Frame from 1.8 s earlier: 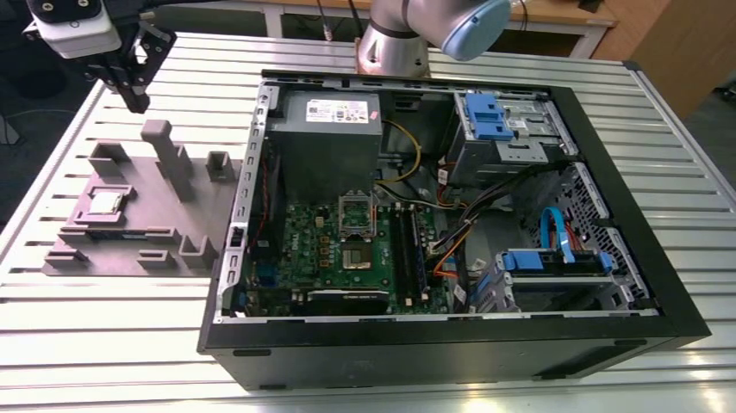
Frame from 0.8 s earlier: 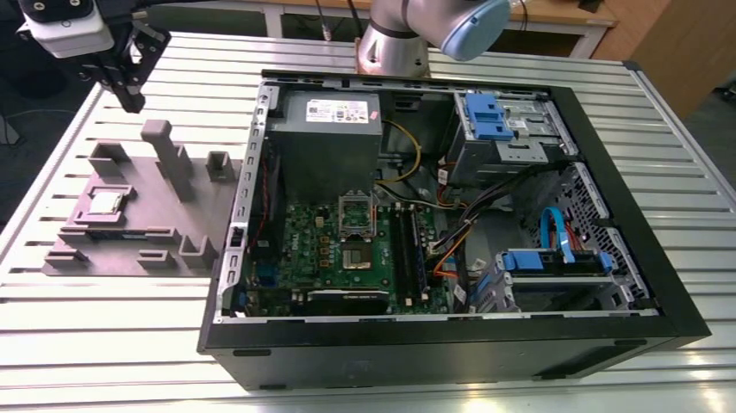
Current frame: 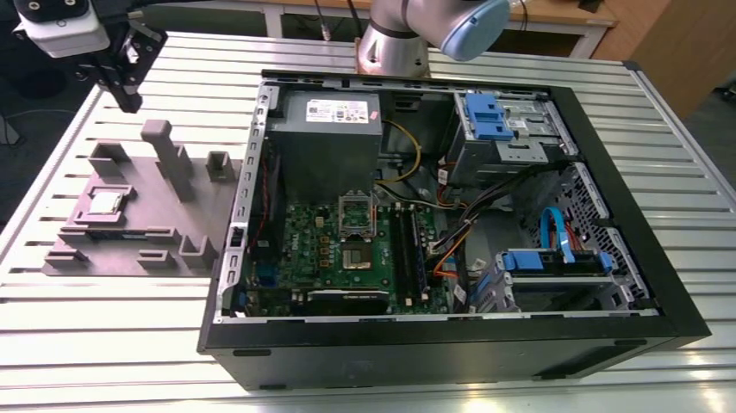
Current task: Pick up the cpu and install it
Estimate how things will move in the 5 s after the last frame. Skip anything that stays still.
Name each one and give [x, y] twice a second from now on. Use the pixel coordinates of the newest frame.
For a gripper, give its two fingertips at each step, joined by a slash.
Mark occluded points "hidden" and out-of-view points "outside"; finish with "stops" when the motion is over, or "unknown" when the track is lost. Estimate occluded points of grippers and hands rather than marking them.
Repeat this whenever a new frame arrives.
gripper: [132, 111]/[132, 111] [131, 111]/[130, 111] [131, 111]/[130, 111] [129, 110]/[128, 110] [121, 110]/[121, 110] [110, 110]/[110, 110] [95, 110]/[95, 110] [82, 110]/[82, 110] [68, 110]/[68, 110] [53, 110]/[53, 110] [44, 110]/[44, 109]

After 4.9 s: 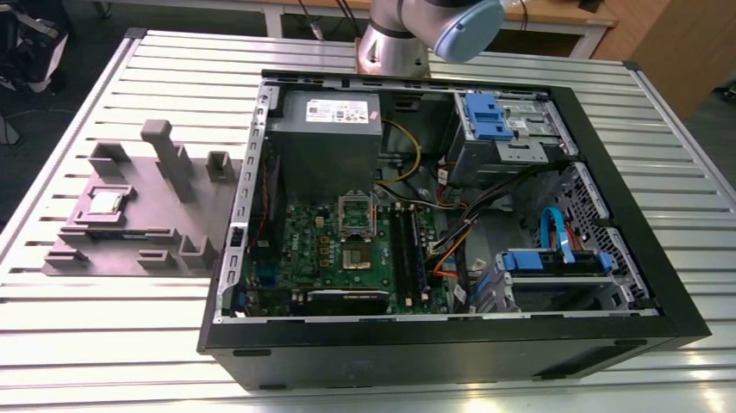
gripper: [45, 110]/[45, 110] [43, 109]/[43, 109] [42, 109]/[42, 109] [42, 109]/[42, 109] [45, 110]/[39, 109] [54, 110]/[30, 109] [61, 110]/[20, 107] [67, 108]/[13, 106] [69, 111]/[14, 110] [70, 115]/[16, 113] [72, 117]/[18, 115]

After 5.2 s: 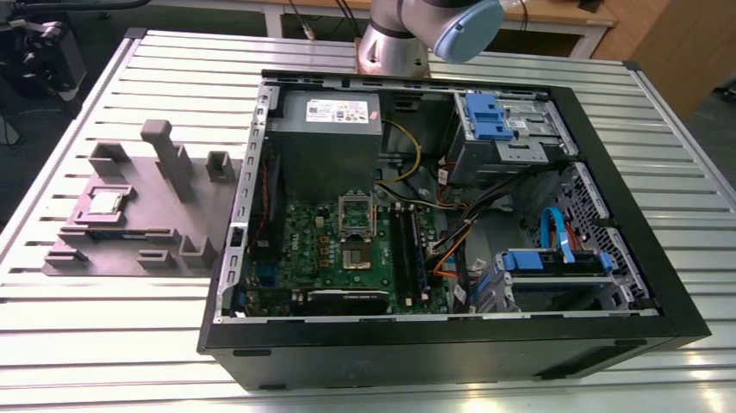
gripper: [72, 117]/[18, 116] [72, 119]/[19, 117] [73, 120]/[20, 118] [74, 121]/[21, 120] [75, 123]/[22, 122] [77, 125]/[24, 124] [78, 127]/[26, 126] [81, 133]/[30, 132] [83, 139]/[33, 138] [86, 145]/[35, 144] [88, 150]/[39, 150]

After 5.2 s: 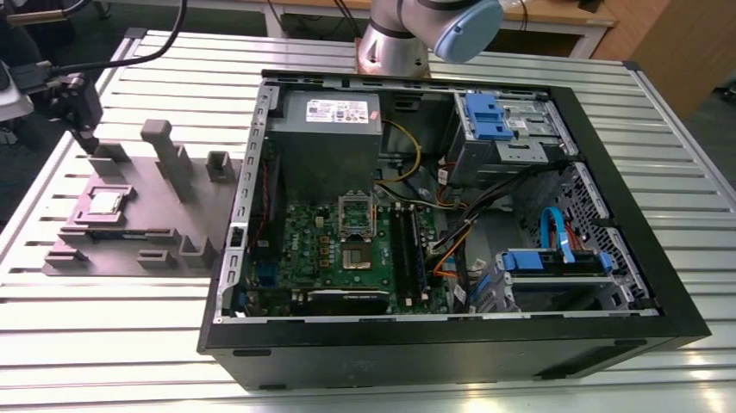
gripper: [90, 152]/[41, 152] [93, 157]/[45, 157] [96, 164]/[49, 164] [100, 169]/[53, 169] [98, 173]/[63, 173] [101, 175]/[67, 175] [106, 178]/[67, 178] [109, 182]/[70, 183] [111, 185]/[73, 186] [111, 186]/[73, 186] [113, 190]/[76, 191]

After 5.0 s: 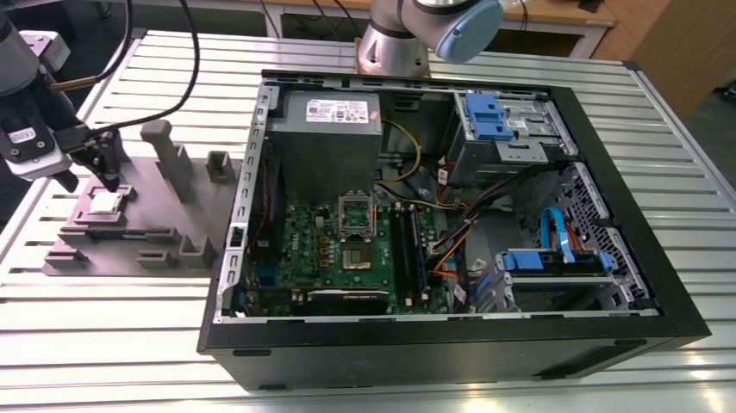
gripper: [113, 190]/[76, 191] [116, 196]/[79, 196] [119, 201]/[82, 201] [120, 203]/[84, 204] [121, 204]/[85, 205] stops

